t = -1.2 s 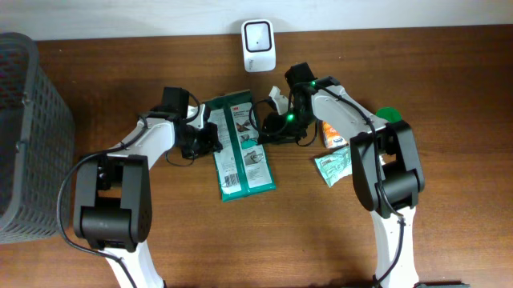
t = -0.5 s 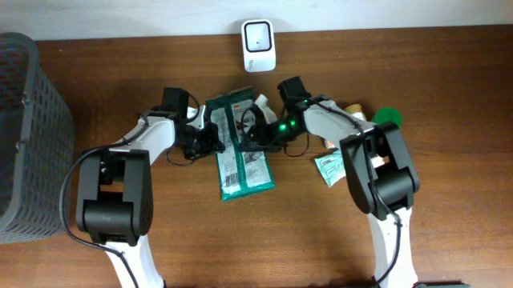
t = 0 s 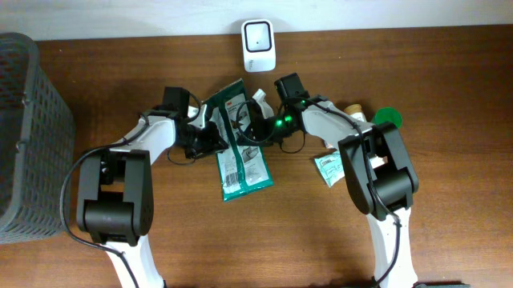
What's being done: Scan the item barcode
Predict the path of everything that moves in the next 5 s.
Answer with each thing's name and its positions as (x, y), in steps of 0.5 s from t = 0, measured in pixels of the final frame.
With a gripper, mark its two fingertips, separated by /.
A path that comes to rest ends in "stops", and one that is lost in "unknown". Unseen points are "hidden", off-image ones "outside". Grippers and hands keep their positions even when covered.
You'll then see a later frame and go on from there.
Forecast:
green 3M glove packet: (238, 141) (259, 108) (337, 65) hidden (269, 3) (244, 24) (228, 34) (298, 59) (321, 134) (319, 155) (314, 159)
robot's left gripper: (224, 148)/(227, 147) (137, 114)/(156, 107) (126, 118)/(160, 104) stops
robot's right gripper: (239, 143)/(239, 143) (263, 117)/(263, 117) (340, 73)/(340, 73) (315, 49)/(315, 49) (267, 8)/(268, 7) (231, 41)/(231, 41) (238, 37)/(238, 37) (312, 53)/(312, 53) (314, 148)/(314, 148) (334, 151)/(369, 150) (369, 161)/(416, 153)

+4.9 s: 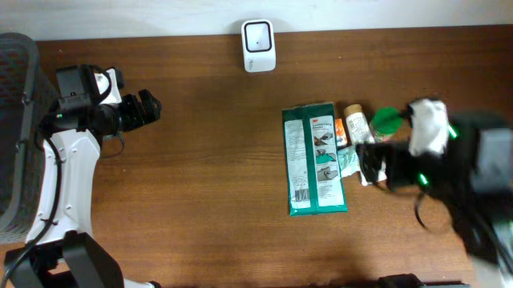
robot's left gripper: (126, 118)/(160, 105) (126, 118)/(160, 105) (126, 118)/(160, 105) (126, 118)/(160, 105) (126, 118)/(160, 105) (129, 174)/(164, 160) (129, 183)/(172, 182) (124, 181)/(170, 183) (126, 180)/(171, 183) stops
robot's right gripper: (357, 144)/(402, 138) (382, 185)/(434, 176) (372, 169)/(421, 162) (352, 178)/(394, 169) (348, 180)/(389, 168) stops

